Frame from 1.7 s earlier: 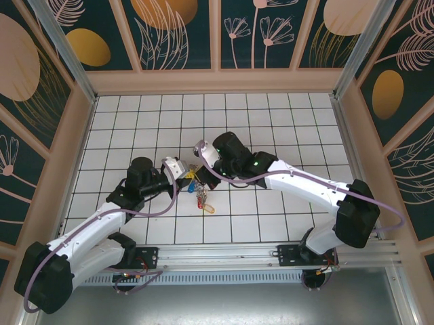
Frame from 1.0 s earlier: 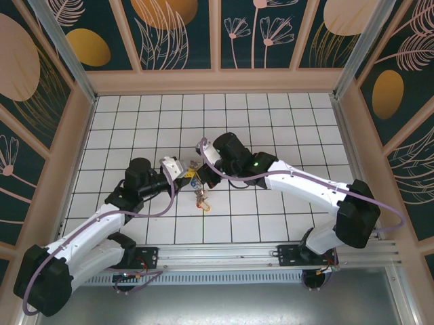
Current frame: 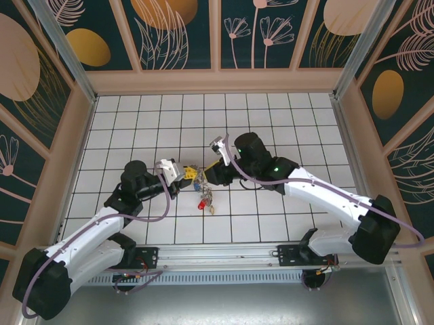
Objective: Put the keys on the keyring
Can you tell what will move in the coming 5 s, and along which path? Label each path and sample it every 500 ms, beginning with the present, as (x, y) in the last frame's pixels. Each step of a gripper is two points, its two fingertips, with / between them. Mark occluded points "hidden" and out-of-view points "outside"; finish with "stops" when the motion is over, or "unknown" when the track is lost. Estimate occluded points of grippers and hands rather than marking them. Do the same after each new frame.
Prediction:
robot's left gripper: (197, 173)/(197, 173) (198, 175)/(199, 176) (202, 178)/(202, 178) (204, 180)/(204, 180) (206, 179)/(206, 180) stops
robot's right gripper: (204, 174)/(208, 170) (213, 177)/(216, 168) (211, 183)/(212, 174) (209, 184)/(209, 177) (208, 181)/(208, 178) (209, 183)/(209, 177) (211, 182)/(211, 178) (211, 181)/(211, 180) (212, 184)/(212, 181) (216, 183)/(216, 174) (214, 178)/(214, 178)

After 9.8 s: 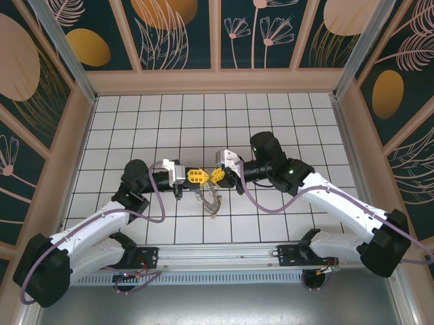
robot's left gripper: (209, 177)/(209, 178) (209, 179)/(209, 180) (209, 179)/(209, 180) (209, 176)/(209, 181) (209, 182)/(209, 189) (210, 184)/(210, 185) (209, 182)/(209, 183) stops

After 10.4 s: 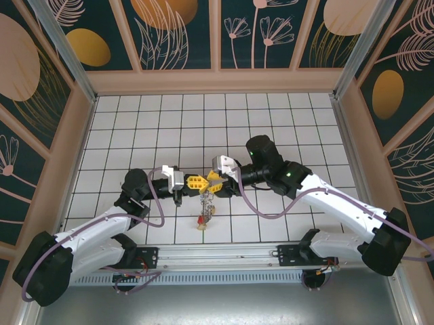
metal keyring with tagged keys: (206, 202) (210, 200) (214, 198) (212, 200) (211, 203) (211, 202) (211, 201) (211, 200) (214, 199) (213, 200) (212, 202)
robot's right gripper: (209, 189)/(208, 180) (211, 188)/(210, 180) (210, 185)/(210, 183) (212, 184)/(212, 183) (213, 188)/(213, 188) (218, 184)/(218, 178) (217, 188)/(216, 184) (214, 186)/(214, 186) (217, 186)/(217, 179) (216, 185)/(216, 180) (212, 186)/(212, 183)

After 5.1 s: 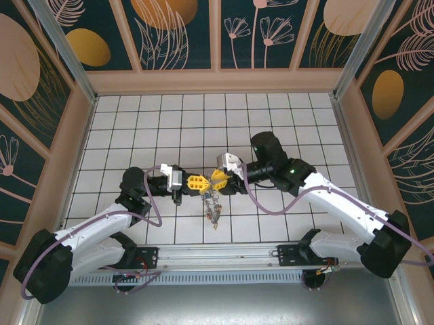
robot's right gripper: (213, 188)/(212, 180) (214, 187)/(214, 183) (215, 188)/(214, 184) (213, 188)/(213, 187) (213, 187)/(213, 187) (214, 189)/(214, 188) (210, 188)/(210, 187) (214, 187)/(214, 181) (215, 194)/(214, 186) (210, 190)/(210, 190) (206, 189)/(206, 188)

